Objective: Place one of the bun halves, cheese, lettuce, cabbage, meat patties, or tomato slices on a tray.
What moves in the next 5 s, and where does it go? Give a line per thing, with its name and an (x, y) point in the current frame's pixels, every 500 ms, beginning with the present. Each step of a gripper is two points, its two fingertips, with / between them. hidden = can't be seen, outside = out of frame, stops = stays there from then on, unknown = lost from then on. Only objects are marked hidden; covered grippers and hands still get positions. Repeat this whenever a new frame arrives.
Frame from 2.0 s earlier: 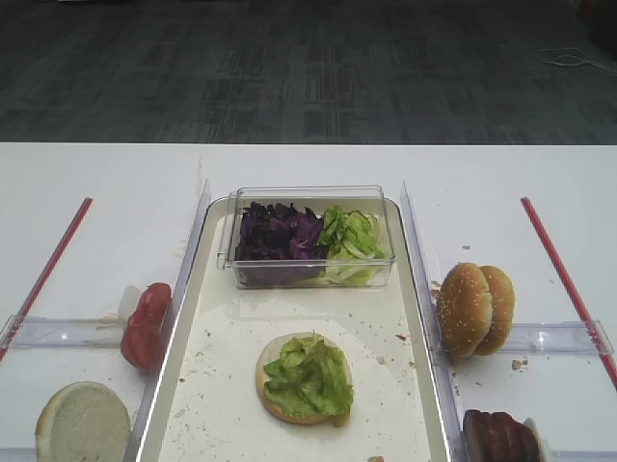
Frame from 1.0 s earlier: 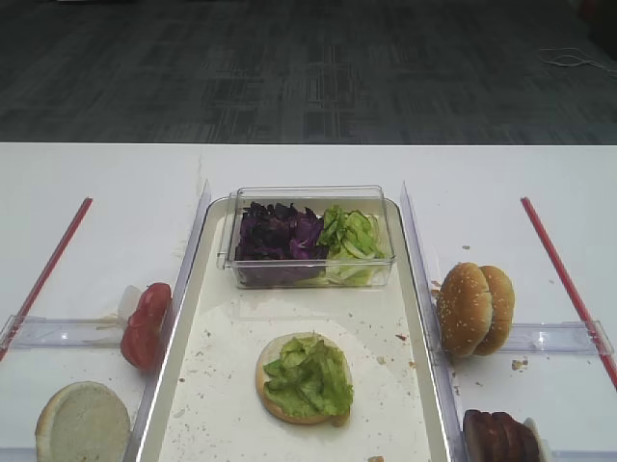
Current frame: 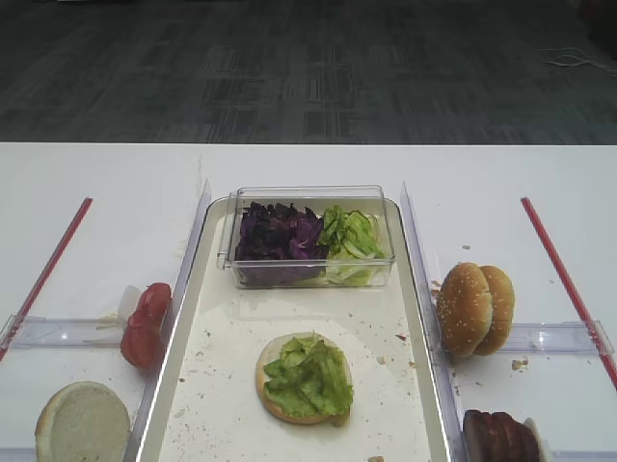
robot's left gripper: outside outside outside outside outside outside/(20, 300) outside/(32, 286) (52, 285)/(114, 295) (118, 301)/(178, 317) (133, 316)/(175, 327) (135, 307)/(173, 318)

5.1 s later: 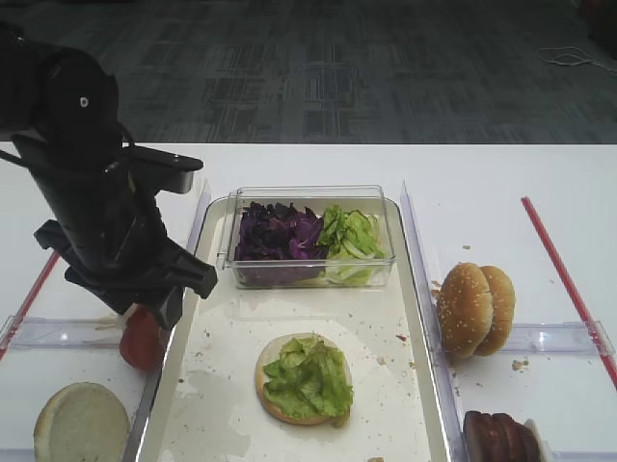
red tomato slices: (150, 323) (150, 323) (150, 323) (150, 323) (150, 325) (151, 317) (165, 302) (212, 300) (287, 300) (313, 328) (308, 355)
robot's left gripper: (135, 310)/(173, 321) (138, 321)/(173, 331) (139, 321)/(171, 331) (139, 322)/(171, 331) (146, 326)/(166, 332) (148, 325)/(153, 327) (150, 281)/(155, 283) (229, 302)/(234, 303) (304, 294)/(308, 294) (315, 329)/(320, 328) (312, 353)/(317, 353)

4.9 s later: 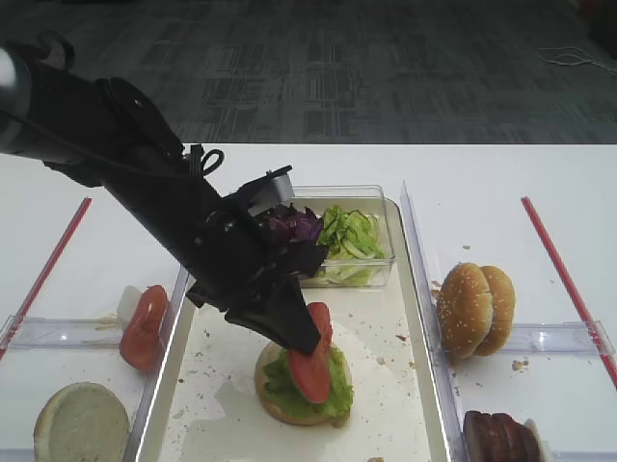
red tomato slices: (309, 352) (300, 367) (292, 375) stops
robot's left gripper: (313, 351)/(317, 350) (299, 365)/(303, 364) (281, 370)/(309, 367) (262, 371)/(309, 369) (265, 347)/(313, 346) (263, 286)/(313, 286) (151, 272)/(203, 288) (116, 270)/(170, 287) outside/(43, 254) outside/(11, 261) outside

